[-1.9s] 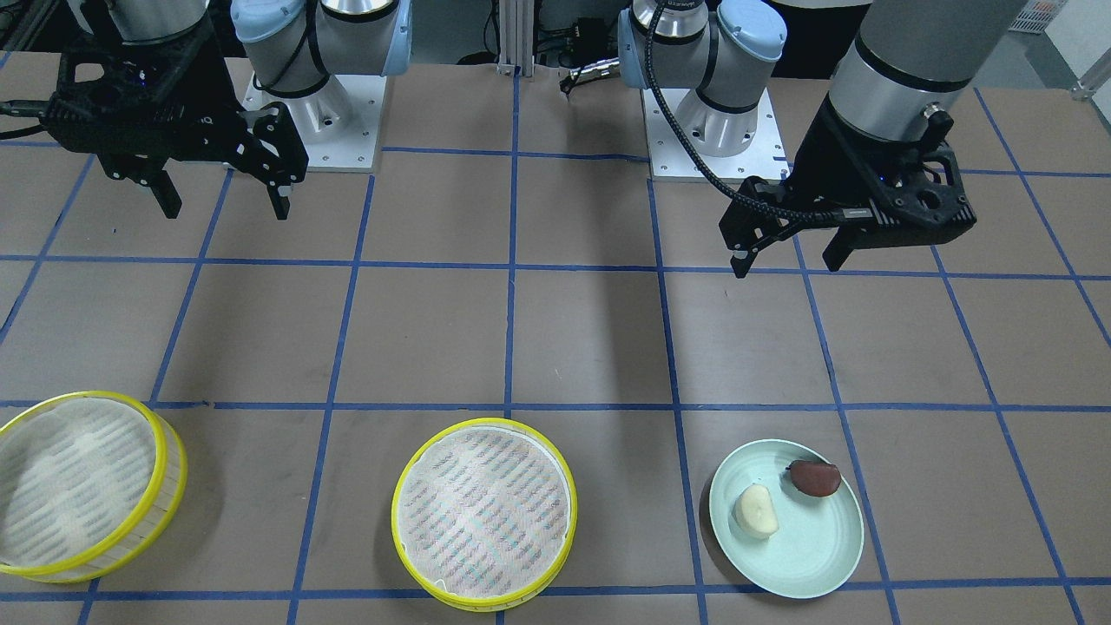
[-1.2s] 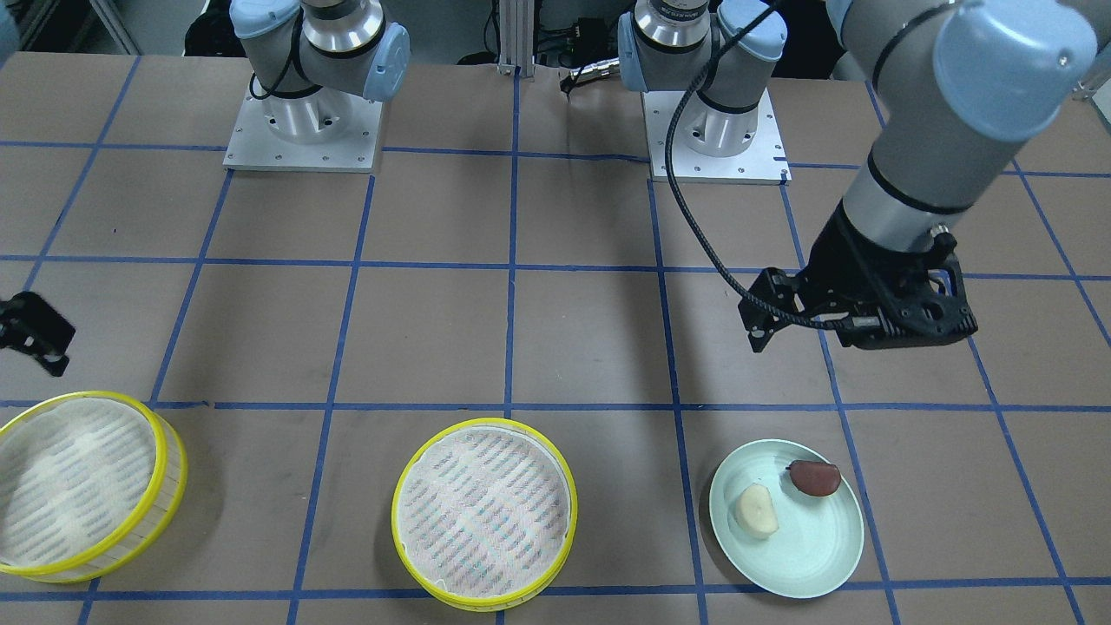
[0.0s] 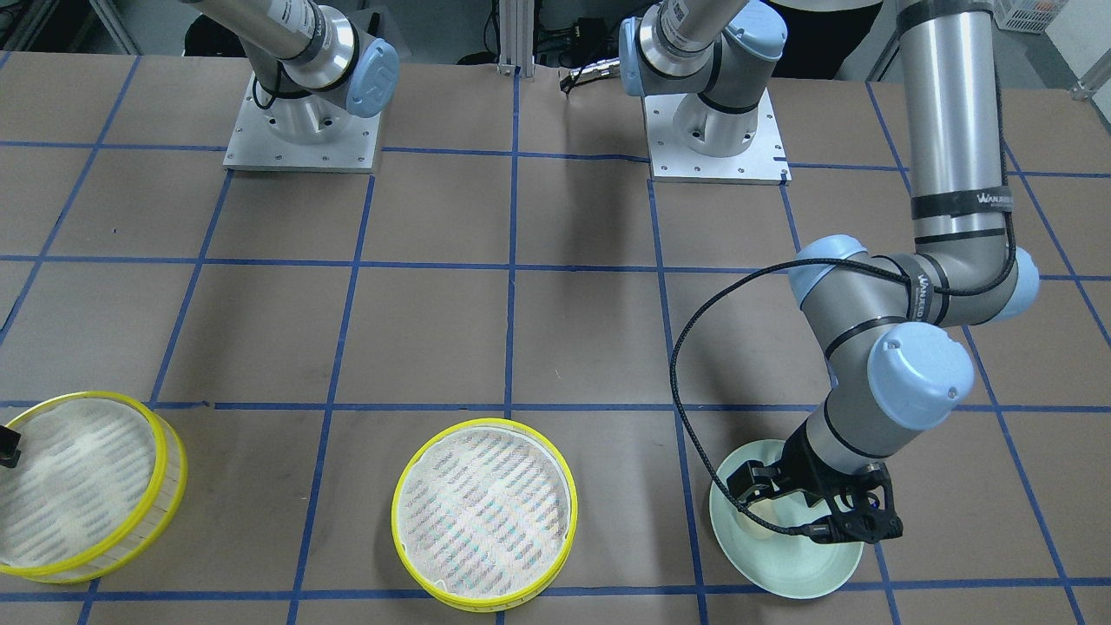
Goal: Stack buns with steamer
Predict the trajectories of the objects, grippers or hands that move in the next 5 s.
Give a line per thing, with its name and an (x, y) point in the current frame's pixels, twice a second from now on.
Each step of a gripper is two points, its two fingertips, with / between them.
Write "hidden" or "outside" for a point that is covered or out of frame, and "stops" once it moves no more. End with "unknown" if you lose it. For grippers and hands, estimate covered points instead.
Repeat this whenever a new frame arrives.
yellow-rimmed steamer tray: (80, 486) (76, 484) (73, 470) (85, 448) (148, 427) (215, 411) (275, 411) (344, 434) (423, 470) (460, 486) (478, 494)
white bun: (755, 510) (769, 517) (717, 522) (627, 521) (551, 500) (496, 497) (494, 544) hidden hidden hidden hidden
robot's left gripper: (792, 507)/(735, 512) (778, 523)/(761, 524) (756, 528)/(749, 530) (615, 517)/(610, 519) (523, 490)/(516, 493) (534, 478)/(486, 492) (562, 481)/(497, 494) (712, 503)/(643, 515) (856, 492)/(784, 502) (859, 475)/(792, 477) (834, 477)/(786, 478)
robot's right gripper: (10, 468)/outside outside outside outside (16, 407)/(8, 406) (114, 383)/(106, 382) (191, 379)/(184, 378) (255, 385)/(248, 384) (341, 433)/(335, 431) (369, 459)/(363, 457) (393, 466)/(387, 464)

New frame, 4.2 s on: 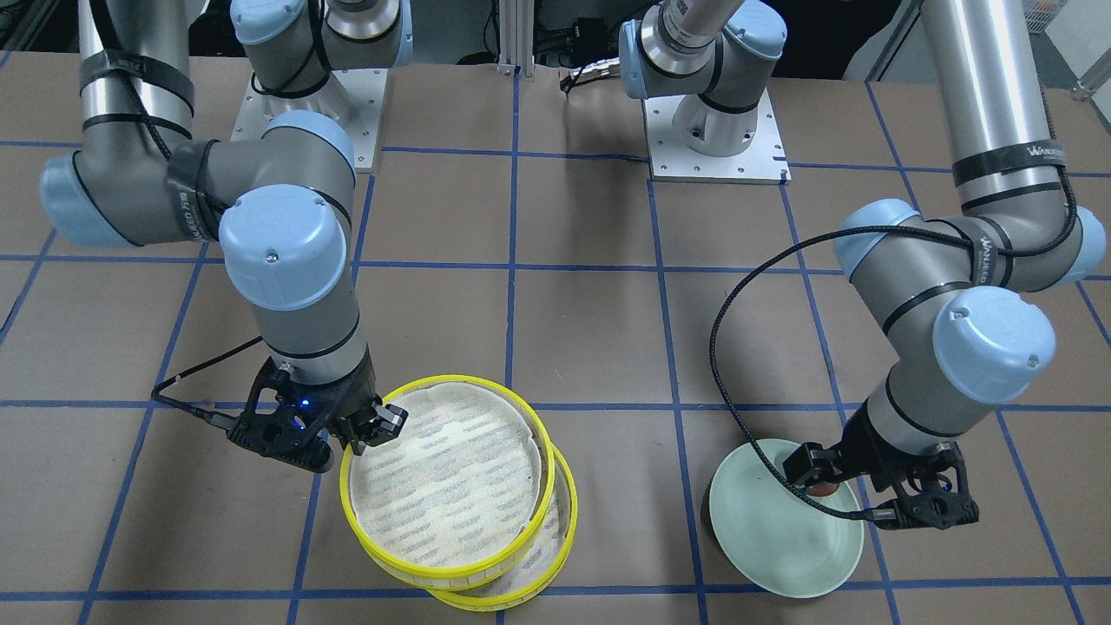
yellow-rimmed steamer tray: (448, 481) (466, 489) (483, 496) stops
brown bun: (812, 477) (812, 477) (813, 478) (821, 484) (830, 490) (756, 476) (667, 458) (552, 442) (544, 450) (538, 457) (538, 457)
robot's left gripper: (872, 486)/(800, 492) (849, 474)/(784, 476) (831, 480)/(792, 480) (832, 490)/(820, 490) (840, 489)/(829, 490) (797, 476)/(788, 478) (659, 453)/(651, 455) (557, 440)/(549, 442) (552, 446)/(517, 456) (570, 438)/(506, 456) (708, 436)/(633, 447)
robot's right gripper: (357, 444)/(351, 442) (375, 465)/(368, 463) (400, 465)/(394, 463) (404, 465)/(397, 463) (430, 460)/(373, 441) (385, 392)/(302, 378) (307, 200)/(205, 198) (308, 159)/(206, 165) (296, 189)/(195, 199) (301, 187)/(207, 195) (299, 186)/(205, 187)

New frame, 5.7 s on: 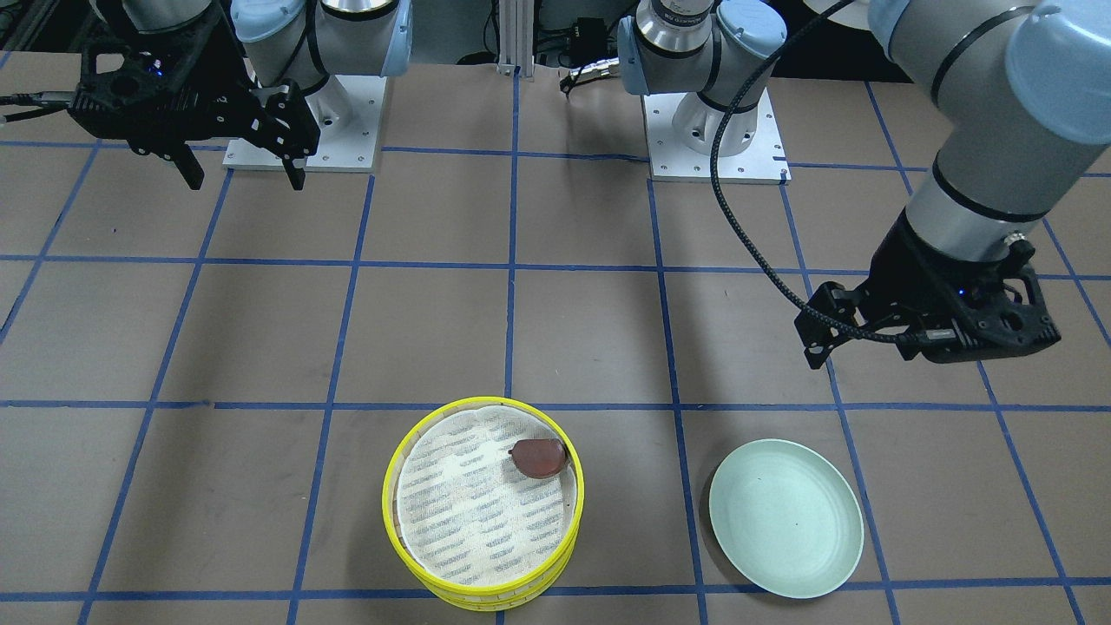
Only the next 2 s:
robot's left gripper: (901, 349)/(816, 358) (932, 307)/(843, 315) (923, 302)/(835, 309) (895, 302)/(809, 307) (889, 301)/(804, 306)

